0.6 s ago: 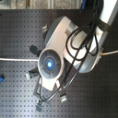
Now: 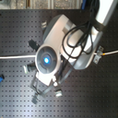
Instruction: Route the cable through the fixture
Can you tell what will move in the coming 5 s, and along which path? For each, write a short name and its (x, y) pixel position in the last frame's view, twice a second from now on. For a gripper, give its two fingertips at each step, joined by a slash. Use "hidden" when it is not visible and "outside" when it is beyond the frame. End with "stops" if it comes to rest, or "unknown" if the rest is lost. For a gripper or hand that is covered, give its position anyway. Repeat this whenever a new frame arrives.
white cable with colored bands: (59, 56) (59, 55) (58, 55) (58, 55) (57, 56) (57, 58) (57, 59) (57, 59) (57, 60) stops
robot's right gripper: (53, 60)/(54, 59) (49, 58)/(49, 57) (42, 56)/(43, 55) (39, 55)/(40, 54) (36, 53)/(37, 53) (34, 50)/(35, 50) (34, 48)/(35, 49) (35, 47)/(36, 47) (37, 45)/(38, 45) (40, 44)/(41, 44) (41, 42)/(42, 43)

